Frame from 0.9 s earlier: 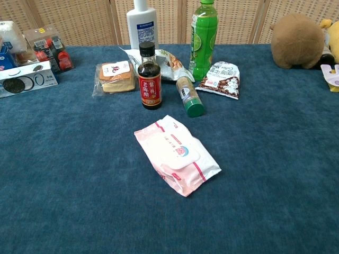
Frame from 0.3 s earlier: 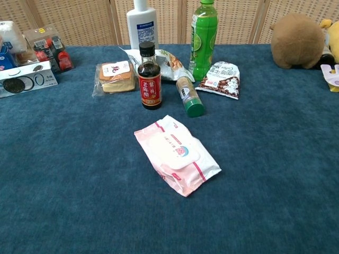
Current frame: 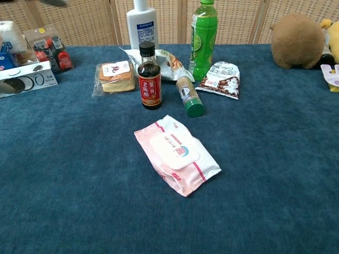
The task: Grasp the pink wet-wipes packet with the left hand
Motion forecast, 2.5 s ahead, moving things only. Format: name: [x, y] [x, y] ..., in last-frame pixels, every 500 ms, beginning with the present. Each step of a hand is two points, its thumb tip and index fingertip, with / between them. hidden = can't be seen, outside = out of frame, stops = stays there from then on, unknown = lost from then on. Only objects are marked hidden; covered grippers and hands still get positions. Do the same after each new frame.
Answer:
pink wet-wipes packet: [177, 155] [177, 155] [177, 155] [174, 156] [160, 151] [144, 101]
silver five-fingered robot hand: [15, 91]/[65, 4] [119, 140]/[200, 102] [139, 157]/[216, 131] [148, 173]/[215, 150] [146, 170]/[190, 148] [131, 124]/[179, 94]

